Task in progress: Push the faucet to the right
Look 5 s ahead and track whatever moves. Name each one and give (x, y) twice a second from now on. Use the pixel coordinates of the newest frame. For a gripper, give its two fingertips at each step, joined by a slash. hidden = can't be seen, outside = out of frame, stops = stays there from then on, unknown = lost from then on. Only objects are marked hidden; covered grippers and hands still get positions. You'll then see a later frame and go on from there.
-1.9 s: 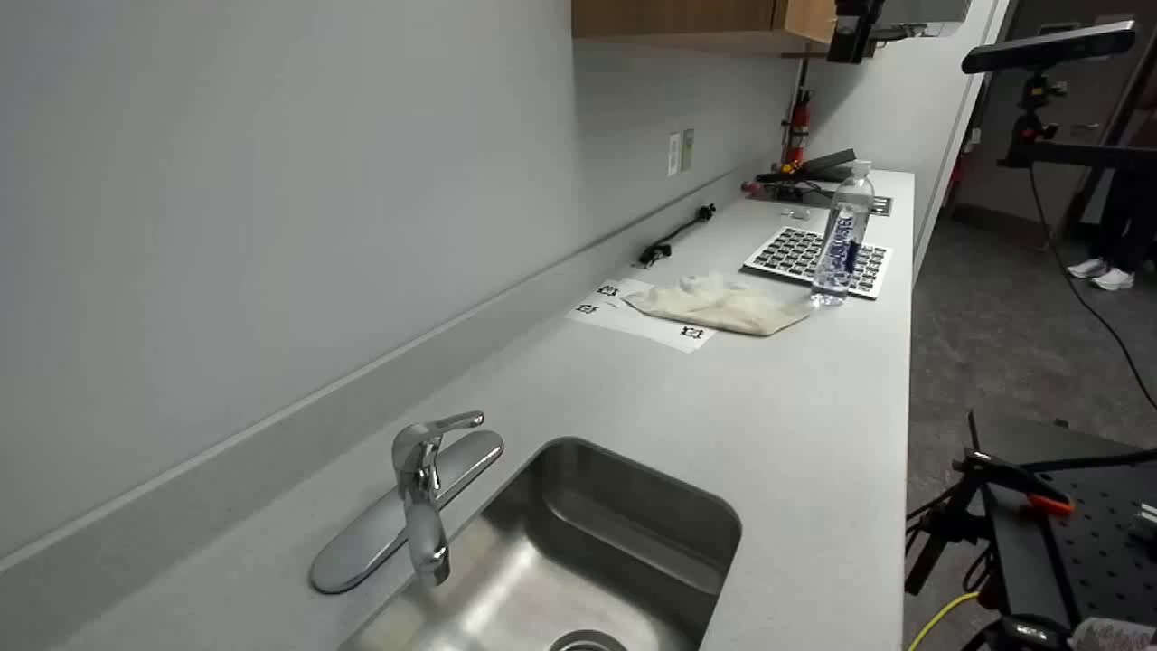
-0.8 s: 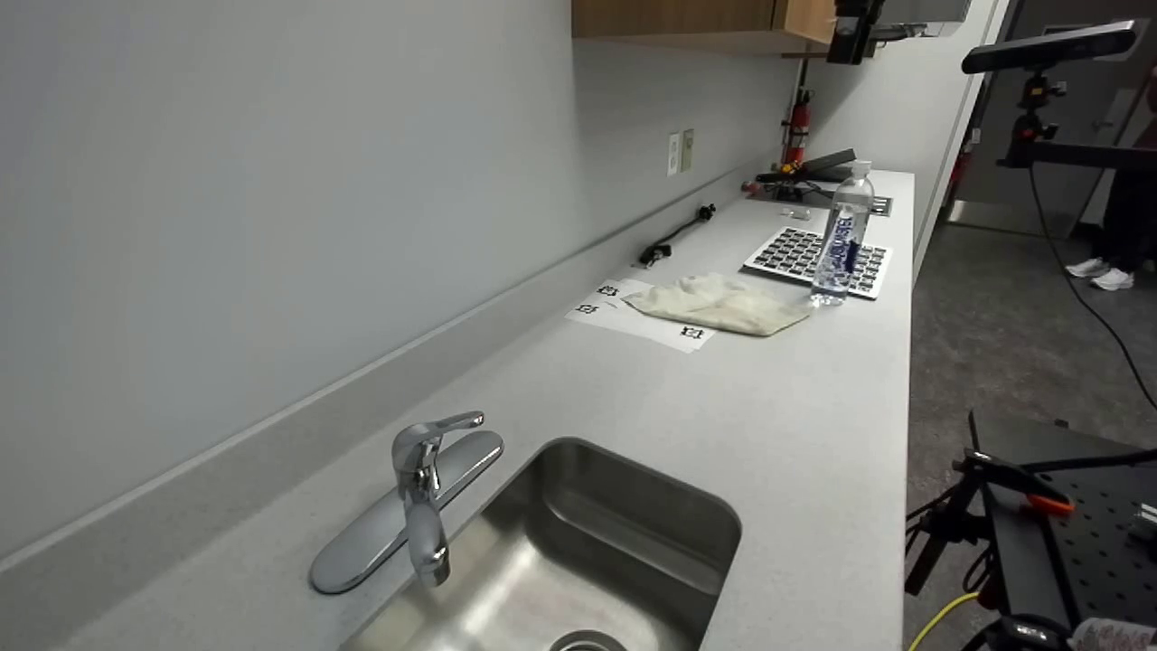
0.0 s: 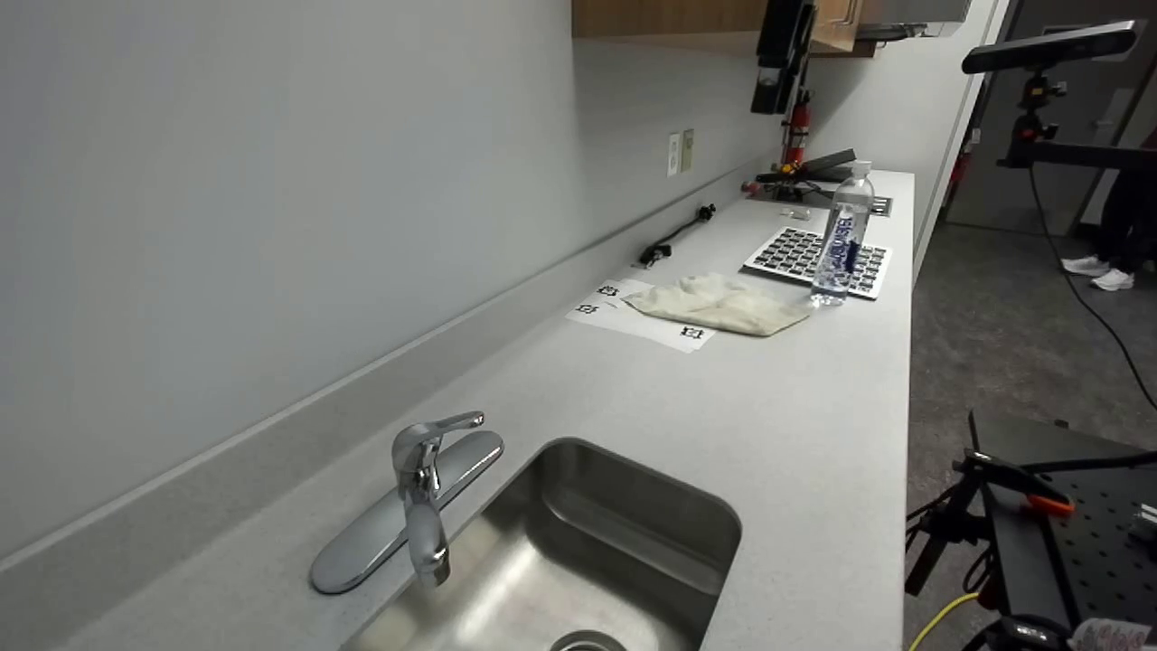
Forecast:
gripper: (775, 114)/(763, 116) (716, 146)/(705, 152) (697, 173)/(690, 186) (698, 177)/(691, 191) (677, 222)/(674, 246) (617, 280)/(594, 316) (577, 327)/(536, 368) (579, 327)/(538, 369) (574, 382)/(525, 431) (527, 424)/(450, 475) (489, 446)/(400, 492)

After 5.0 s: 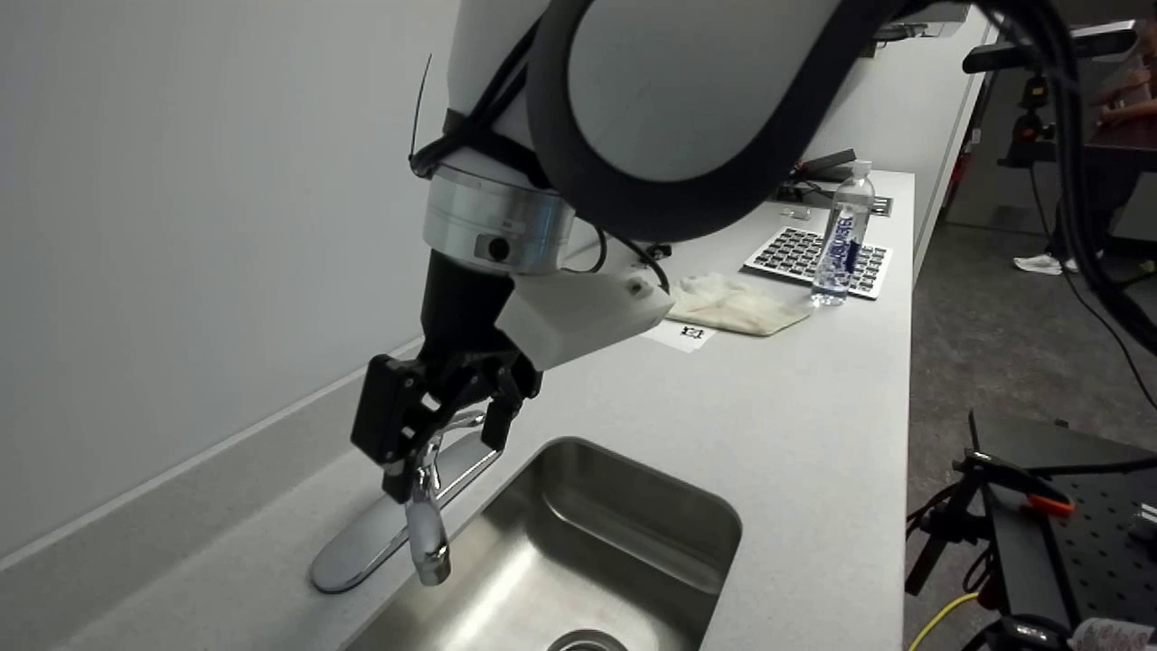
chrome faucet spout: (425, 530) (425, 530) (425, 530) (430, 527) (454, 511) (486, 483) (501, 463) stops
gripper: (489, 446)/(400, 492) (473, 474)/(383, 522) (486, 487)/(400, 534) (491, 488)/(407, 536) (516, 479)/(437, 525) (562, 451)/(492, 489) (588, 395)/(524, 418) (600, 363)/(540, 379) (575, 393)/(509, 416) (568, 428)/(499, 461) (575, 449)/(508, 487)

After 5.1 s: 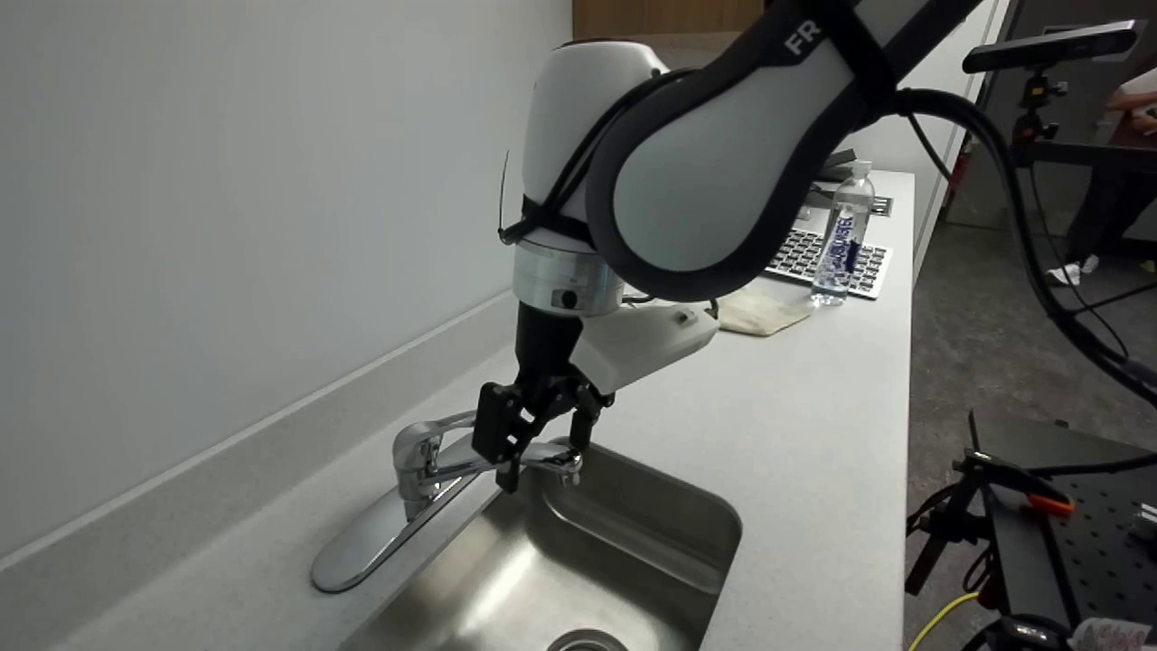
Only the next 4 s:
chrome faucet spout: (501, 463) (503, 460) (507, 440) (508, 422) (505, 414) (502, 407) stops
gripper: (576, 448)/(510, 487) (584, 439)/(519, 475) (598, 419)/(537, 449) (611, 385)/(551, 406) (606, 351)/(547, 366) (583, 303)/(519, 308) (579, 277)/(505, 275) (604, 261)/(524, 252) (624, 260)/(545, 251)

